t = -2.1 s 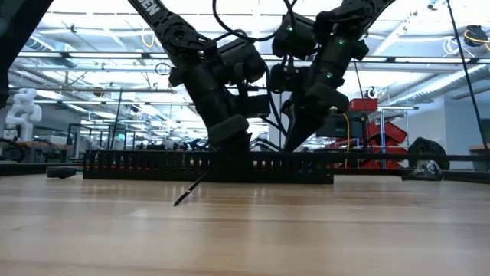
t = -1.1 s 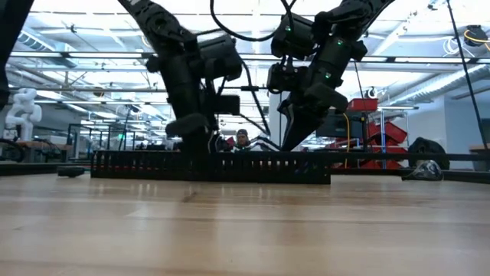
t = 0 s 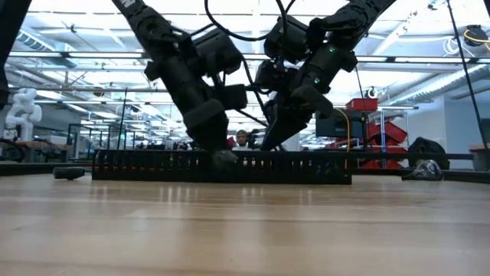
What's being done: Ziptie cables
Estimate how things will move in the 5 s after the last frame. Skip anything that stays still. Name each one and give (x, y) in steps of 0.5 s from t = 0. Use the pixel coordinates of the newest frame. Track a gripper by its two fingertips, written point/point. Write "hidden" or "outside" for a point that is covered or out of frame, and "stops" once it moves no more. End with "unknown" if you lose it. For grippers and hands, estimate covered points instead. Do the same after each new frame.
black slotted cable duct: (222, 166) (222, 166) (230, 166) (234, 166) (219, 159) (240, 166) (257, 163) (253, 167) stops
black cable bundle with connector: (263, 162) (263, 162) (267, 162) (265, 162) (259, 157) (271, 161) (285, 159) (282, 162) stops
black zip tie: (225, 161) (223, 178) (236, 180) (247, 180) (223, 170) (262, 177) (294, 182) (286, 185) (286, 186) (284, 186) (282, 186)
black zip tie: (119, 136) (119, 136) (124, 136) (125, 136) (116, 123) (129, 135) (142, 131) (137, 136) stops
robot's left gripper: (234, 171)/(235, 171) (211, 167)/(204, 170) (205, 184)/(197, 190) (220, 179)/(216, 181) (196, 156)/(188, 156) (225, 178)/(221, 180) (238, 171)/(237, 172) (235, 174)/(233, 175) (232, 171)/(229, 169) (209, 161)/(202, 163) (214, 164)/(206, 165)
robot's right gripper: (266, 158)/(266, 158) (267, 160)/(267, 160) (269, 160)/(269, 160) (251, 162)/(251, 162) (247, 156)/(247, 156) (242, 153)/(242, 153) (251, 89)/(251, 89) (266, 148)/(266, 148) (267, 162)/(267, 162) stops

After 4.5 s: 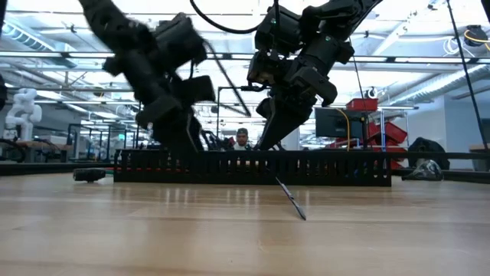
black slotted cable duct: (253, 167) (252, 167) (251, 167) (250, 167) (232, 167) (225, 167) (222, 167) (227, 167) (231, 167) (239, 167) (238, 167)
black cable bundle with connector: (281, 162) (280, 162) (280, 162) (278, 162) (247, 163) (234, 163) (227, 163) (230, 163) (233, 163) (241, 163) (240, 163)
black zip tie: (284, 186) (282, 186) (279, 186) (278, 187) (313, 188) (320, 188) (318, 187) (321, 187) (325, 186) (324, 188) (319, 189)
black zip tie: (137, 136) (136, 136) (136, 136) (135, 136) (114, 138) (105, 138) (100, 138) (104, 138) (109, 138) (118, 138) (117, 138)
robot's left gripper: (209, 161)/(202, 163) (214, 164)/(206, 165) (225, 170)/(221, 170) (224, 174)/(221, 174) (215, 168)/(204, 163) (193, 168)/(190, 157) (188, 185)/(191, 187) (197, 185)/(201, 188) (195, 187)/(199, 192) (199, 189)/(200, 194) (201, 174)/(201, 174)
robot's right gripper: (267, 162)/(267, 162) (264, 160)/(264, 160) (264, 160)/(264, 160) (249, 160)/(249, 160) (247, 164)/(247, 164) (245, 164)/(245, 164) (241, 161)/(241, 161) (231, 154)/(231, 154) (225, 114)/(225, 114) (251, 153)/(251, 153) (235, 162)/(235, 162)

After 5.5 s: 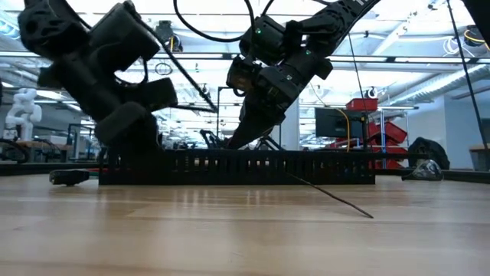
black cable bundle with connector: (239, 163) (234, 163) (230, 163) (234, 163) (237, 163) (233, 163) (233, 163) (233, 163) (230, 163) (227, 163) (233, 163)
black zip tie: (319, 189) (312, 188) (317, 186) (324, 188) (324, 188) (328, 188) (328, 188) (327, 188) (335, 185) (340, 184) (349, 185)
black zip tie: (112, 138) (107, 138) (111, 137) (116, 135) (122, 133) (122, 133) (122, 133) (122, 133) (126, 138) (128, 139) (134, 140)
robot's left gripper: (178, 177)/(175, 178) (165, 179)/(167, 182) (171, 186)/(173, 189) (174, 186)/(173, 191) (181, 186)/(179, 190) (184, 150)/(179, 147) (152, 139)/(147, 135) (144, 159)/(138, 156) (150, 182)/(147, 186) (153, 185)/(153, 189) (158, 184)/(156, 189)
robot's right gripper: (235, 163)/(235, 163) (232, 163)/(232, 163) (215, 167)/(215, 167) (249, 138)/(249, 138) (218, 167)/(218, 167) (220, 168)/(220, 168) (220, 167)/(220, 167) (220, 167)/(220, 167) (219, 166)/(219, 166) (210, 166)/(210, 166) (227, 114)/(227, 114)

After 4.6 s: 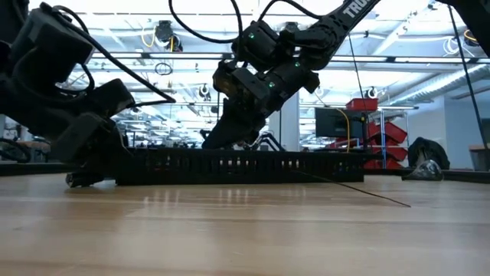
black slotted cable duct: (240, 166) (249, 166) (259, 166) stops
black cable bundle with connector: (227, 163) (235, 163) (240, 163) stops
black zip tie: (341, 184) (351, 185) (356, 185) (357, 185) (361, 185) (368, 186) stops
black zip tie: (129, 140) (136, 140) (140, 142) stops
robot's left gripper: (154, 184)/(153, 188) (160, 184)/(157, 190) (169, 187)/(165, 193) (169, 187)/(165, 193) (173, 176)/(169, 179) (182, 132)/(176, 130) (154, 69)/(157, 63) (133, 57)/(130, 41) (139, 78)/(133, 60) (137, 84)/(132, 68) (137, 87)/(132, 70)
robot's right gripper: (207, 164)/(207, 164) (239, 128)/(239, 128) (212, 164)/(212, 164) (209, 160)/(209, 160) (209, 125)/(209, 126) (227, 85)/(229, 91) (278, 81)/(280, 82) (353, 49)/(350, 58) (373, 54)/(365, 68) (378, 45)/(367, 60) (375, 40)/(366, 55)

